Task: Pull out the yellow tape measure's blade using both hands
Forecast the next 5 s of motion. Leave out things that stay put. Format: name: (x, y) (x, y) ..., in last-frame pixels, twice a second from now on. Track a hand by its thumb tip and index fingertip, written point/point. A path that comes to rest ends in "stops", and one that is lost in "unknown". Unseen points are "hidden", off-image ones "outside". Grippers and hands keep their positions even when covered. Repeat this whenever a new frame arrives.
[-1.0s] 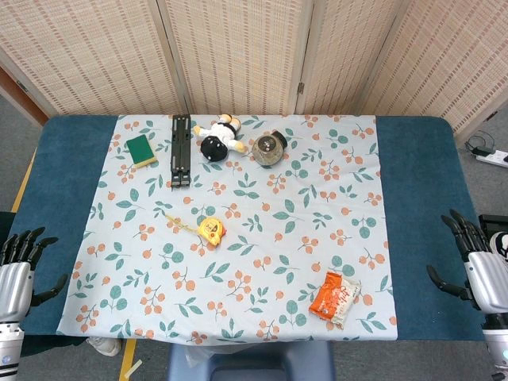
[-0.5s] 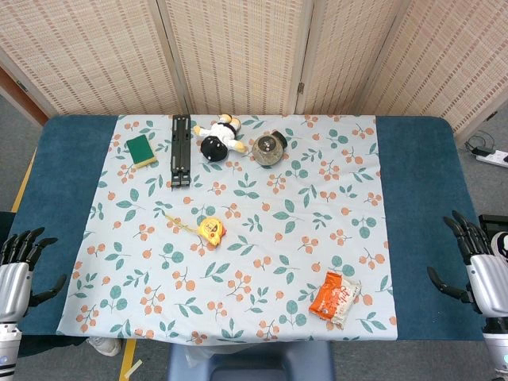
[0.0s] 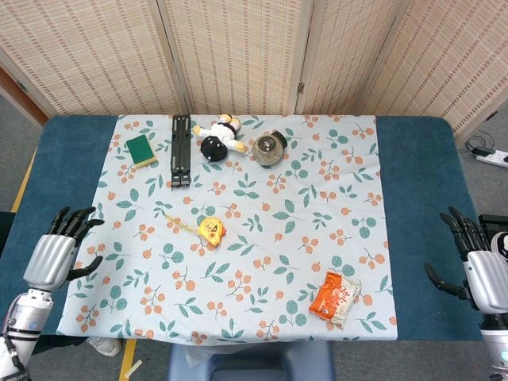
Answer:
yellow tape measure: (211, 230) (211, 230) (211, 230) (211, 230) (211, 230) (210, 229) (207, 221) (210, 215) (225, 213) (232, 211) (236, 212)
left robot hand: (102, 257)/(104, 221) (163, 249)/(180, 215) (191, 243)/(212, 213) (199, 242)/(219, 215) (204, 240)/(221, 217) (205, 239)/(219, 216) (205, 235)/(213, 208) (210, 230)/(214, 200) (226, 228)/(228, 198) (233, 226)/(234, 196) (237, 226)/(238, 197)
right robot hand: (425, 264)/(441, 214) (424, 262)/(439, 212) (427, 261)/(443, 211) (430, 260)/(445, 211) (430, 260)/(446, 211) (424, 260)/(439, 210) (382, 256)/(387, 206) (315, 250)/(309, 201) (272, 237)/(266, 189) (258, 231)/(254, 184) (253, 229)/(248, 182)

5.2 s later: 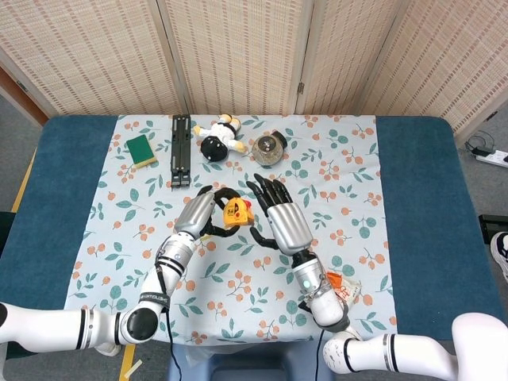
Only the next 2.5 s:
yellow tape measure: (237, 212) (239, 213) (234, 210) (233, 207) (224, 205) (198, 204)
left robot hand: (239, 226)/(240, 197) (240, 227)/(241, 198) (237, 225)/(237, 195) (235, 221)/(235, 193) (226, 219)/(226, 191) (200, 218)/(199, 190)
right robot hand: (251, 228)/(246, 182) (248, 226)/(244, 180) (255, 218)/(254, 171) (256, 214)/(252, 193) (261, 211)/(261, 206) (289, 204)/(290, 200)

